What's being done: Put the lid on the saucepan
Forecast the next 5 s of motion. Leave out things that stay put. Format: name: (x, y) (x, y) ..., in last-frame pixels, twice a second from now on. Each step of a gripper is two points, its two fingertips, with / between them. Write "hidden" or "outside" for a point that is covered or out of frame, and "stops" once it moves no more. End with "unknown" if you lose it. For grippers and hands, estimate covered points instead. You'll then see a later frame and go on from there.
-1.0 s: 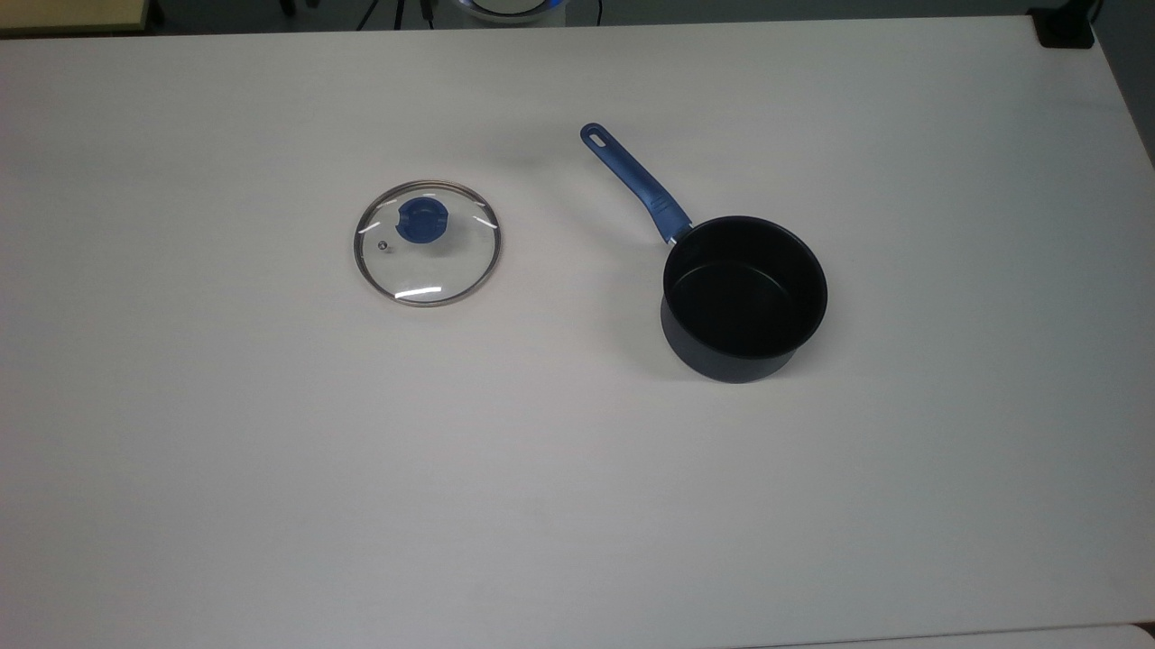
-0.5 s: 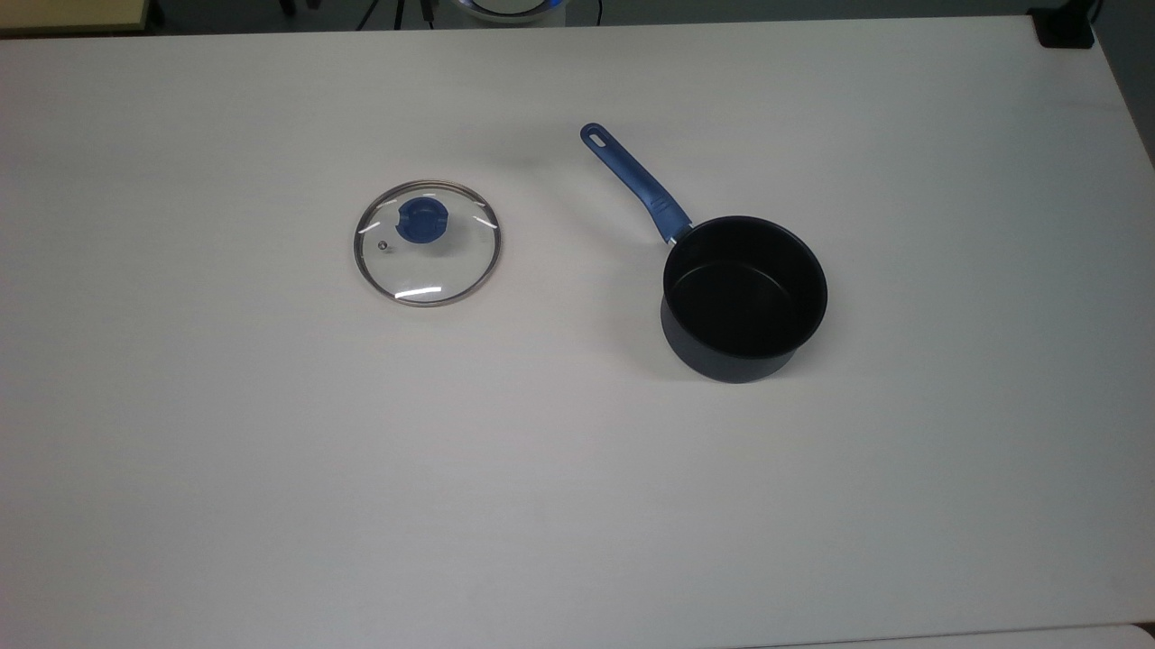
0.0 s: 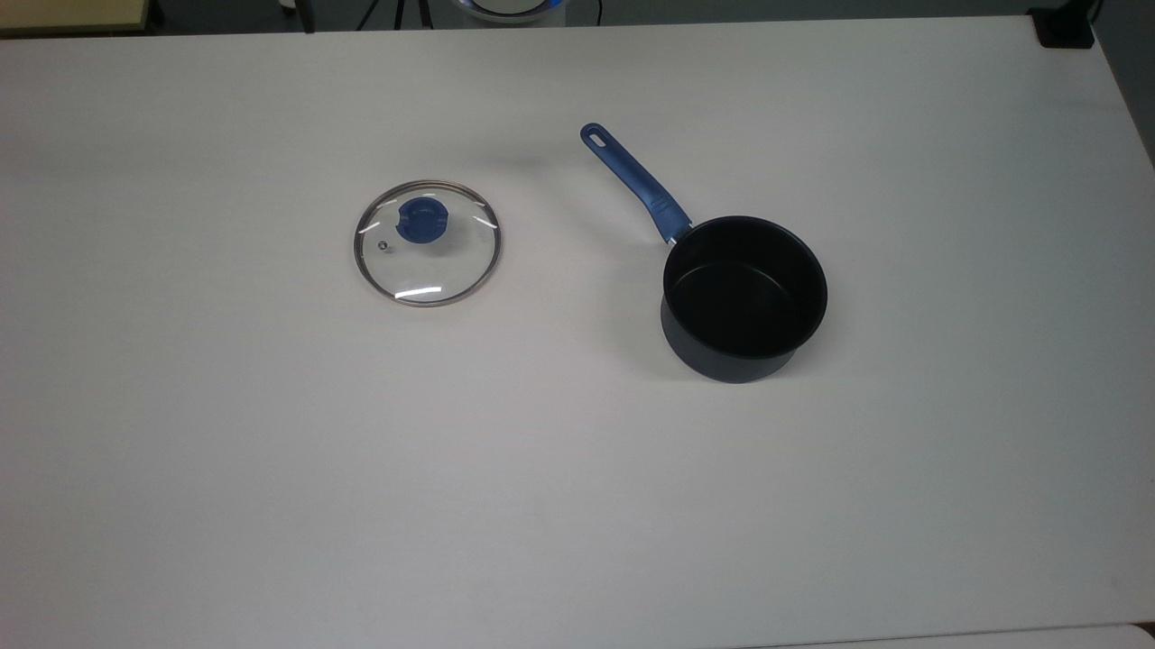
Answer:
glass lid with blue knob: (428, 242) (428, 242) (428, 242) (428, 242) (430, 242) (450, 241) (517, 218) (640, 243) (729, 267) (751, 271) (747, 276)
robot gripper: (310, 31)/(430, 29) (347, 111)/(448, 116) (376, 189)/(464, 204) (370, 222)/(453, 238) (393, 231)/(470, 243) (417, 232)/(470, 241) (480, 202)/(540, 214) (606, 222)/(670, 235) (698, 241)/(763, 256) (723, 242)/(787, 259) (720, 249)/(782, 265)

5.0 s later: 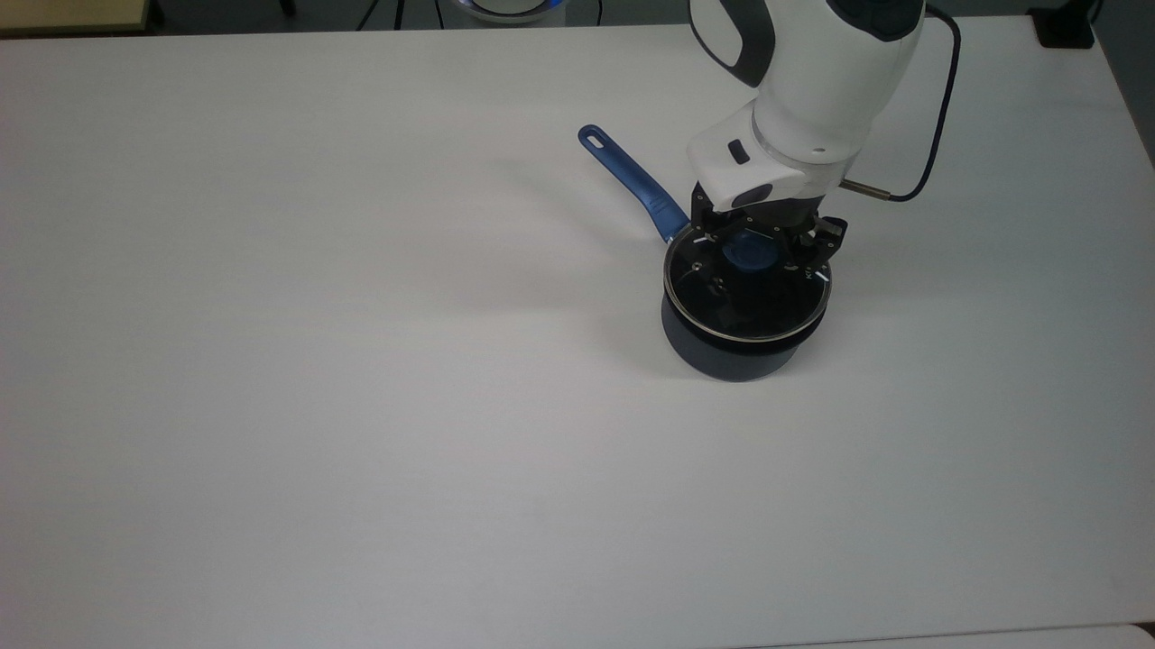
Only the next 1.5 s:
robot gripper: (720, 249)/(781, 265) (709, 251)/(795, 275) (680, 229)/(775, 262) (491, 94)/(585, 141)

